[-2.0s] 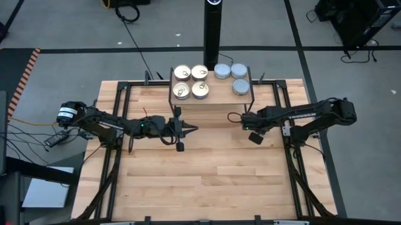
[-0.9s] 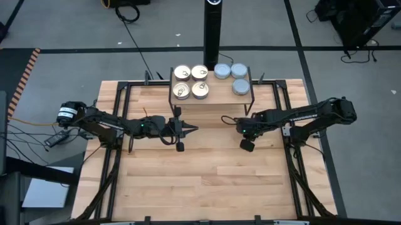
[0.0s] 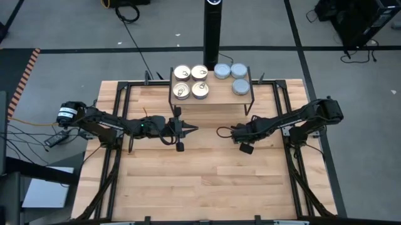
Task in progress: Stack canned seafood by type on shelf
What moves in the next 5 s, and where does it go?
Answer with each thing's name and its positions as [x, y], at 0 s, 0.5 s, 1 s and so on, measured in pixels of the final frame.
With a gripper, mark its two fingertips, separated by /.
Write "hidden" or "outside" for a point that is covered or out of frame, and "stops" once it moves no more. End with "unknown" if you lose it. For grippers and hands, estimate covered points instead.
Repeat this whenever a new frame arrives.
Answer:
robot's right gripper: [248, 137]/[249, 134] [246, 136]/[246, 136] [242, 134]/[242, 134] [237, 126]/[237, 126] [236, 106]/[236, 106] [235, 111]/[235, 111] [236, 129]/[237, 126] [235, 128]/[236, 124] stops

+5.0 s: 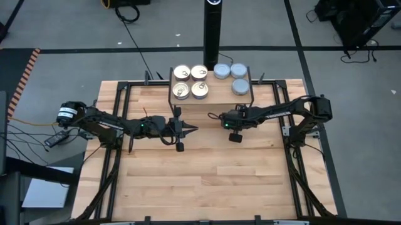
light blue seafood can: hidden hidden [230, 128] [229, 128] [229, 129] [228, 131] [227, 131] [227, 132] [224, 126] [222, 126] [220, 126]
robot's left gripper: [198, 128]/[198, 129] [198, 128]/[198, 129] [204, 138]/[204, 140] [217, 131]/[217, 139] [222, 128]/[222, 138] [223, 128]/[223, 138] [224, 129]/[223, 139] [223, 132]/[223, 137] [220, 125]/[219, 130] [210, 122]/[211, 126] [210, 126]/[211, 130]
robot's right gripper: [234, 126]/[234, 125] [233, 131]/[233, 131] [232, 132]/[232, 132] [231, 133]/[231, 133] [231, 134]/[231, 134] [230, 135]/[230, 135] [229, 136]/[229, 136] [228, 136]/[228, 135] [229, 136]/[230, 131] [235, 135]/[238, 128] [228, 135]/[230, 126]

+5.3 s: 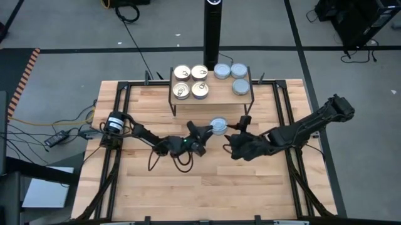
light blue seafood can: [219, 126] [215, 126] [211, 126] [207, 126] [206, 126] [206, 126] [206, 126] [206, 127] [207, 128] [209, 129] [212, 131]
robot's left gripper: [212, 127]/[214, 131] [212, 126]/[214, 131] [206, 124]/[208, 130] [199, 123]/[201, 130] [198, 123]/[199, 130] [198, 123]/[199, 129] [198, 122]/[199, 129] [199, 123]/[199, 130] [199, 124]/[200, 131] [202, 125]/[202, 132] [206, 127]/[206, 134]
robot's right gripper: [225, 135]/[227, 125] [223, 138]/[224, 128] [225, 136]/[227, 126] [225, 138]/[227, 128] [227, 138]/[229, 129] [226, 142]/[228, 132] [226, 142]/[228, 131] [224, 141]/[226, 129] [218, 135]/[220, 122] [214, 137]/[215, 124] [214, 134]/[215, 127]

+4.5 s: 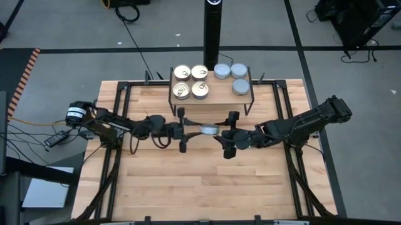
light blue seafood can: [209, 129] [212, 131] [216, 114] [220, 97] [222, 84] [223, 85] [224, 86] [222, 86] [222, 86] hidden hidden
robot's right gripper: [214, 137]/[215, 124] [214, 134]/[215, 127] [216, 128]/[217, 121] [226, 97]/[227, 91] [222, 87]/[223, 81] [222, 91]/[223, 83] [222, 94]/[223, 84] [217, 93]/[219, 82] [217, 93]/[218, 89] [215, 85]/[215, 85] [219, 86]/[219, 86]

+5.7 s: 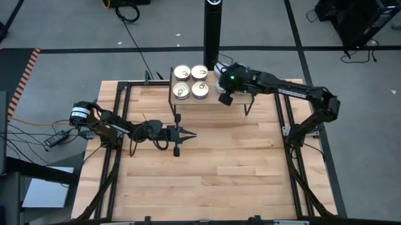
robot's left gripper: [197, 134]/[197, 136] [196, 136]/[195, 137] [193, 134]/[193, 136] [192, 129]/[192, 130] [180, 122]/[180, 124] [170, 121]/[170, 122] [160, 121]/[161, 123] [157, 122]/[157, 123] stops
robot's right gripper: [222, 85]/[222, 85] [221, 100]/[221, 100] [228, 111]/[228, 111] [238, 119]/[238, 119] [247, 120]/[247, 120] [249, 119]/[249, 119] [253, 119]/[253, 119] [252, 122]/[252, 121] [250, 119]/[250, 119] [251, 113]/[251, 113] [251, 113]/[251, 112]

